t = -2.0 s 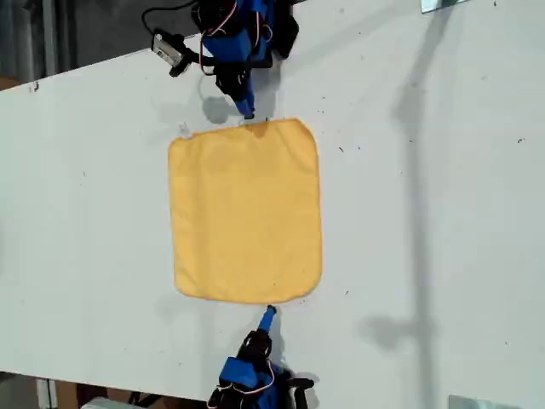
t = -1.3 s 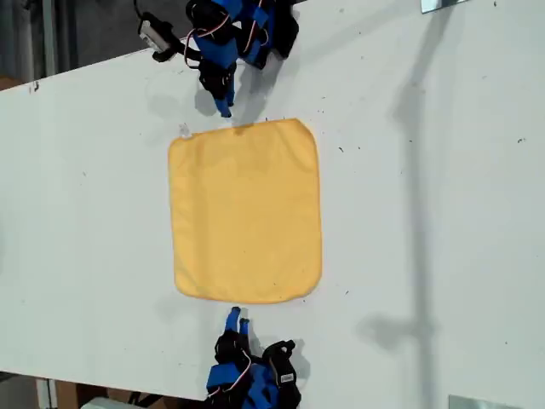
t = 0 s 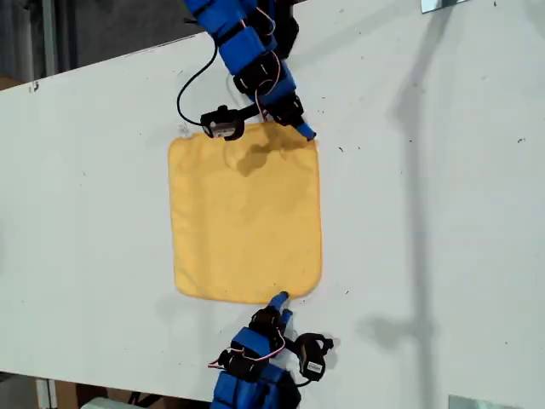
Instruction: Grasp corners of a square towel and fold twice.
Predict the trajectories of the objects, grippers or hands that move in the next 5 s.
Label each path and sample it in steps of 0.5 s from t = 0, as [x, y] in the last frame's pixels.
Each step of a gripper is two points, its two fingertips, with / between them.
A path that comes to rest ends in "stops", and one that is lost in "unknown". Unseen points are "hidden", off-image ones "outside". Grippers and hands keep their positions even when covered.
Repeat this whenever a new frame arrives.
yellow towel: [246, 213] [246, 213] [246, 213] [248, 215] [249, 215] [249, 215] [249, 213] [227, 214] [198, 217] [190, 218] [183, 219]
robot's left gripper: [288, 304]/[287, 293] [289, 304]/[287, 293] [289, 305]/[287, 293] [290, 306]/[288, 294] [298, 295]/[298, 279] [308, 287]/[307, 282] [300, 279]/[300, 279] [257, 280]/[257, 280] [179, 300]/[179, 299] [143, 304]/[142, 304] [153, 292]/[153, 292]
robot's right gripper: [297, 118]/[289, 99] [287, 123]/[278, 103] [295, 124]/[287, 106] [305, 131]/[304, 130] [306, 132]/[305, 132] [307, 132]/[307, 132] [291, 136]/[291, 136] [234, 142]/[234, 142] [162, 145]/[162, 145] [129, 149]/[129, 148] [145, 147]/[145, 147]

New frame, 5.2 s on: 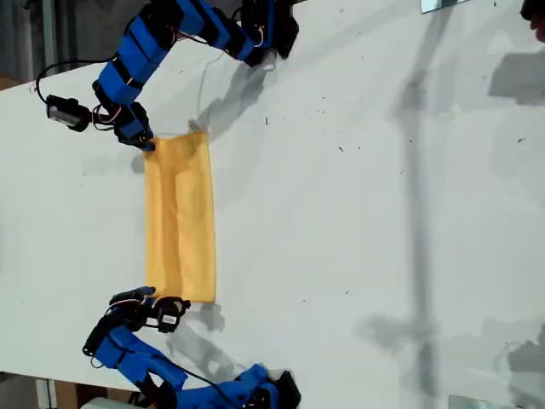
yellow towel: [180, 219] [189, 215] [193, 216] [195, 218] [197, 219] [196, 215] [195, 205] [194, 196] [186, 179] [173, 157] [171, 145]
robot's left gripper: [153, 293]/[153, 292] [195, 289]/[195, 289] [199, 289]/[199, 283] [192, 302]/[190, 284] [193, 307]/[191, 291] [199, 323]/[194, 309] [223, 326]/[217, 316] [233, 322]/[226, 313] [228, 326]/[220, 317] stops
robot's right gripper: [149, 147]/[149, 147] [187, 148]/[187, 148] [193, 143]/[194, 133] [193, 140]/[195, 113] [190, 125]/[193, 97] [194, 134]/[194, 120] [198, 111]/[198, 111] [188, 128]/[188, 127] [165, 172]/[165, 172] [127, 145]/[127, 145] [114, 108]/[114, 108]

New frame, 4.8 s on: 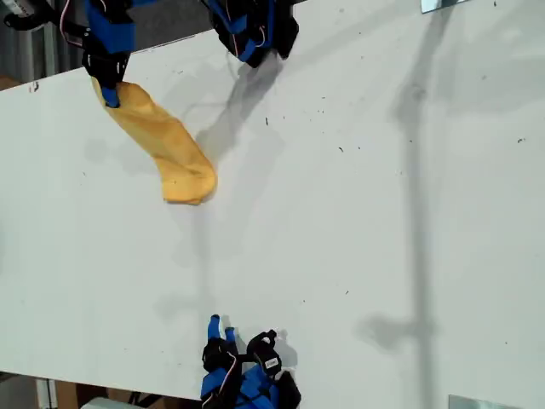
yellow towel: [165, 145] [180, 146] [192, 147] [195, 149] [194, 149] [192, 140] [189, 131] [194, 135] [197, 139] [198, 143] [198, 149]
robot's right gripper: [110, 103]/[110, 103] [138, 145]/[138, 145] [166, 154]/[166, 153] [198, 165]/[198, 165] [190, 169]/[190, 169] [148, 148]/[148, 148] [145, 93]/[145, 93] [156, 91]/[156, 91] [181, 152]/[181, 152] [191, 172]/[189, 157] [168, 142]/[169, 118]

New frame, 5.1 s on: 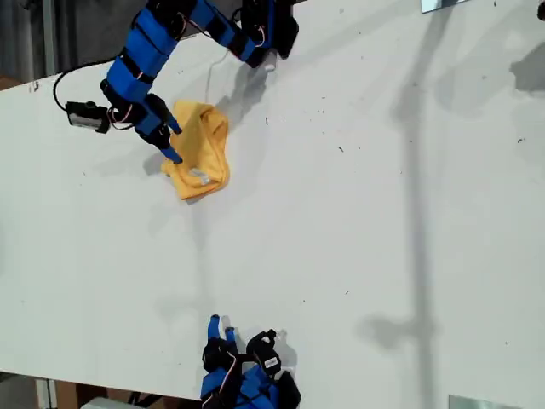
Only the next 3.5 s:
yellow towel: [198, 151] [198, 150] [216, 178] [221, 183] [224, 184] stops
robot's left gripper: [229, 326]/[220, 317] [229, 326]/[220, 317] [229, 326]/[220, 317] [229, 326]/[220, 317] [229, 326]/[220, 317] [231, 323]/[224, 315] [239, 319]/[234, 310] [238, 319]/[237, 310]
robot's right gripper: [177, 137]/[178, 115] [208, 139]/[206, 119] [228, 173]/[222, 154] [232, 176]/[224, 159] [174, 121]/[175, 98] [201, 105]/[208, 84] [224, 111]/[228, 106] [232, 105]/[236, 100]

